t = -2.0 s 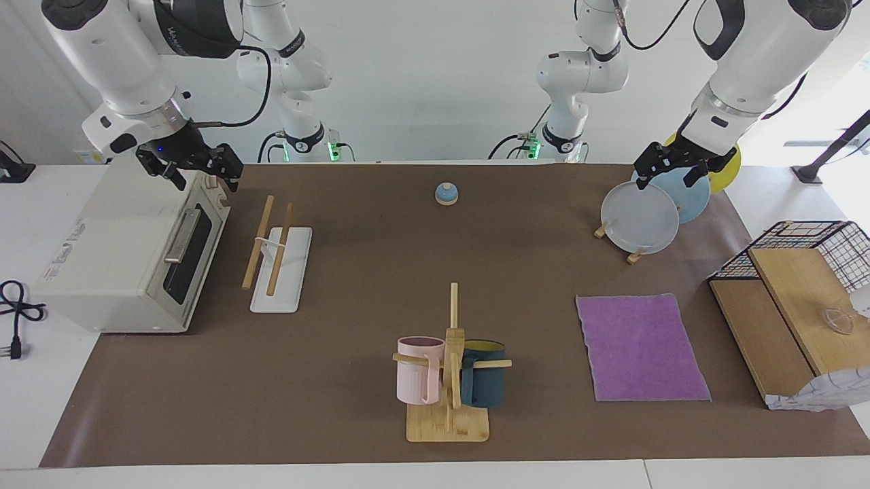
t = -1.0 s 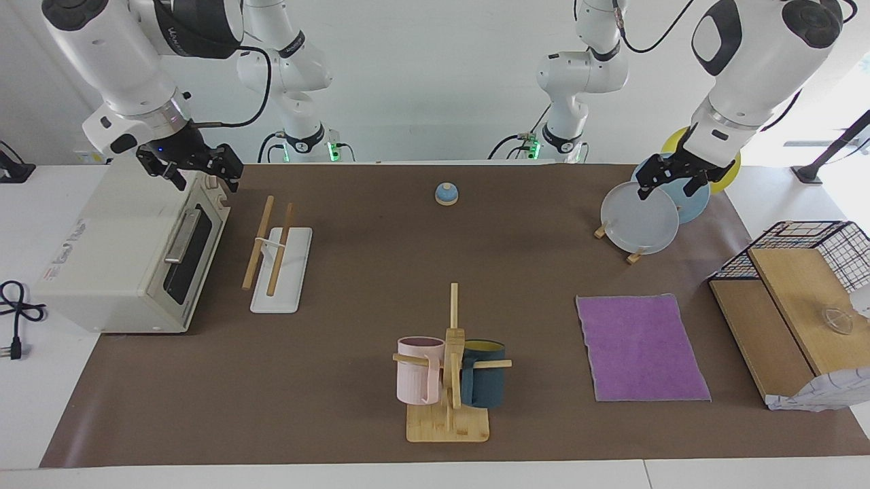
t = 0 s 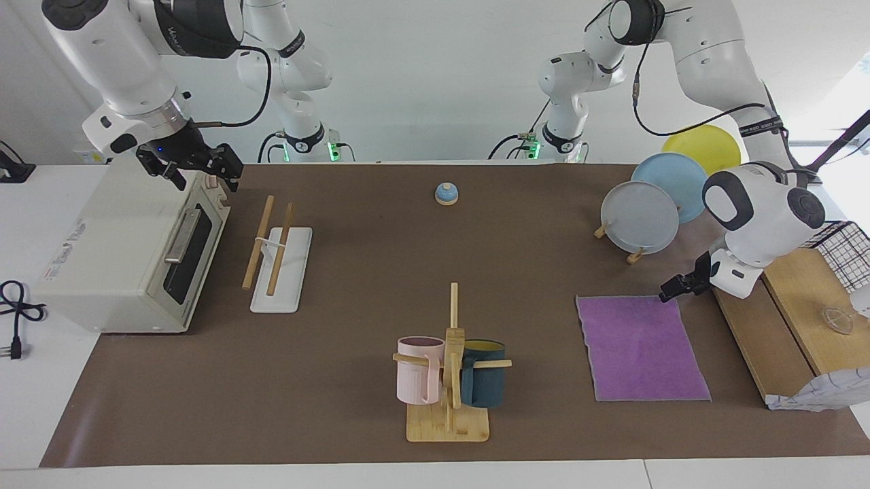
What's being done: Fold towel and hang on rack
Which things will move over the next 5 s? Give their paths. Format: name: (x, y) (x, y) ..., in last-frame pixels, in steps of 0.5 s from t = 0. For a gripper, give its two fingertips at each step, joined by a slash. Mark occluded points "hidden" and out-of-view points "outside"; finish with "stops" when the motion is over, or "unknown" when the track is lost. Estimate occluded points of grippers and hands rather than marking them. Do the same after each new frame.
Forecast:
purple and grey towel: (642, 346) (642, 346) (642, 346) (642, 346) (642, 348) (642, 348) (628, 348) (610, 344) stops
robot's left gripper: (665, 301)/(695, 294) (671, 309)/(695, 301) (670, 313)/(682, 309) (675, 311)/(676, 311) (677, 312)/(678, 312) (674, 313)/(675, 313) (635, 303)/(636, 303) (566, 300)/(576, 303) (596, 290)/(633, 297) (615, 306)/(644, 307) (603, 312)/(629, 313)

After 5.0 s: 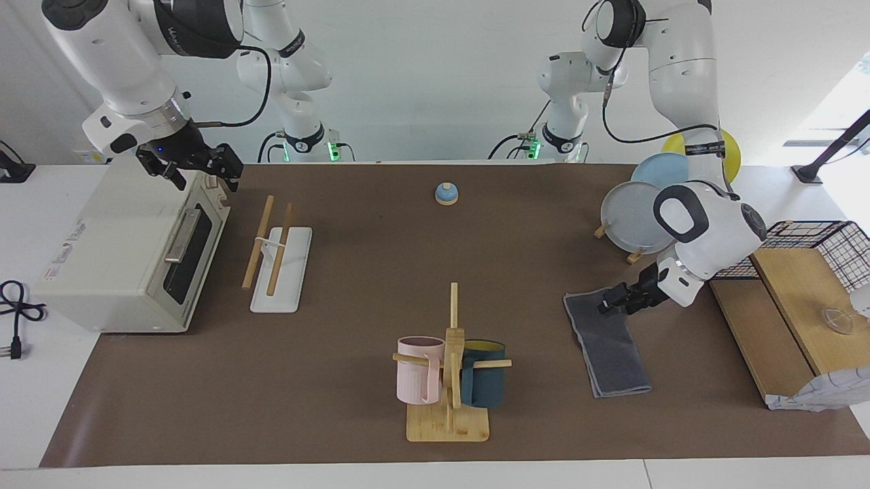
purple and grey towel: (608, 342) (608, 342) (608, 342) (608, 342) (609, 340) (602, 311) (575, 277) (563, 247) (543, 235) (510, 232) (507, 230)
robot's left gripper: (603, 312)/(629, 313) (604, 316)/(620, 316) (604, 320)/(618, 320) (609, 321)/(610, 321) (609, 319)/(611, 319) (604, 299)/(606, 298) (582, 270)/(582, 268) (579, 239)/(578, 237) (557, 230)/(555, 227) (520, 225)/(518, 222) (518, 223)/(516, 220)
robot's right gripper: (184, 187)/(233, 188) (184, 187)/(233, 188) (184, 187)/(233, 188) (184, 187)/(233, 188) (184, 187)/(233, 188) (185, 187)/(233, 188) (240, 189)/(280, 189) (344, 187)/(370, 196) (405, 186)/(405, 210) (455, 179)/(453, 203) (475, 196)/(473, 222)

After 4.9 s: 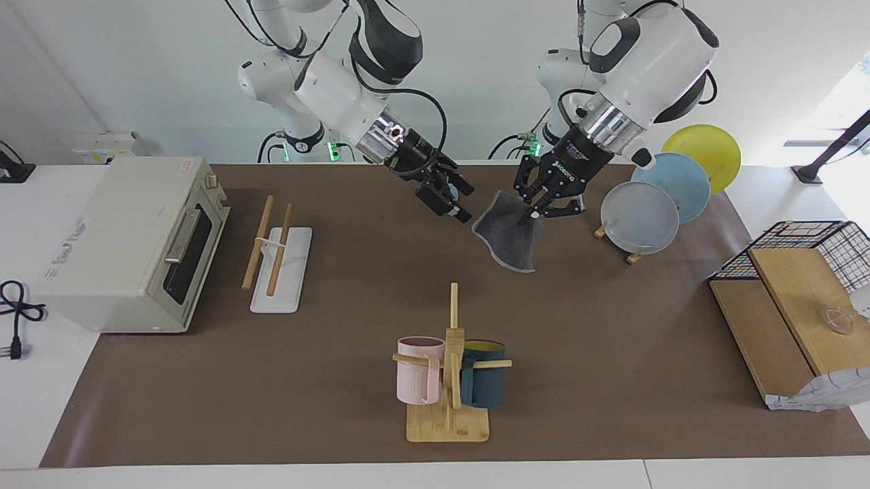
purple and grey towel: (508, 231) (503, 228) (504, 228) (502, 230) (494, 234) (472, 251) (417, 261) (331, 266) (300, 258) (269, 252) (265, 250)
robot's left gripper: (520, 223)/(518, 221) (517, 222)/(514, 219) (517, 222)/(515, 219) (517, 222)/(515, 220) (517, 222)/(515, 220) (529, 231)/(507, 209) (543, 236)/(508, 201) (570, 242)/(542, 207) (618, 246)/(606, 216) (645, 240)/(657, 220) (654, 216)/(690, 206)
robot's right gripper: (471, 194)/(469, 219) (491, 204)/(488, 228) (498, 214)/(496, 239) (503, 227)/(504, 239) (505, 233)/(505, 234) (495, 237)/(495, 237) (418, 244)/(419, 244) (333, 251)/(334, 251) (285, 249)/(286, 249) (242, 244)/(243, 245) (236, 243)/(237, 243)

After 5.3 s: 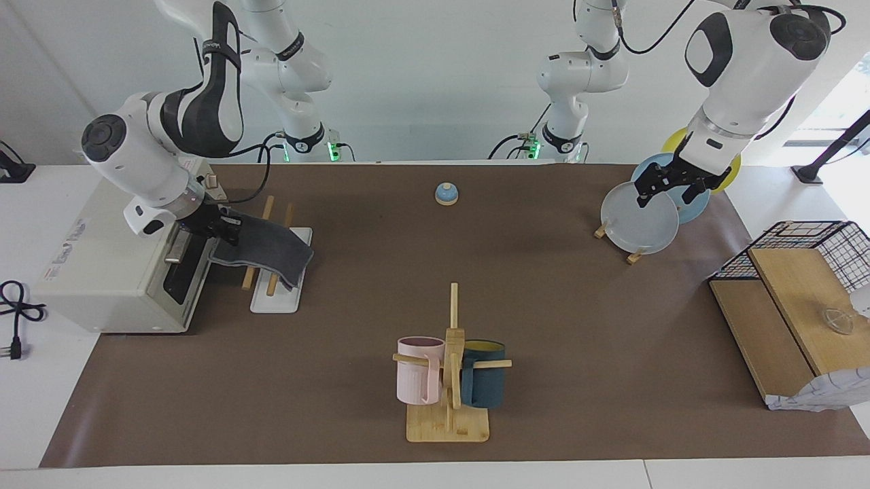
robot's right gripper: (233, 242)/(234, 243) (222, 241)/(244, 242) (204, 230)/(245, 229) (190, 203)/(236, 202) (191, 200)/(238, 198) (190, 203)/(239, 201) (184, 194)/(232, 193) stops

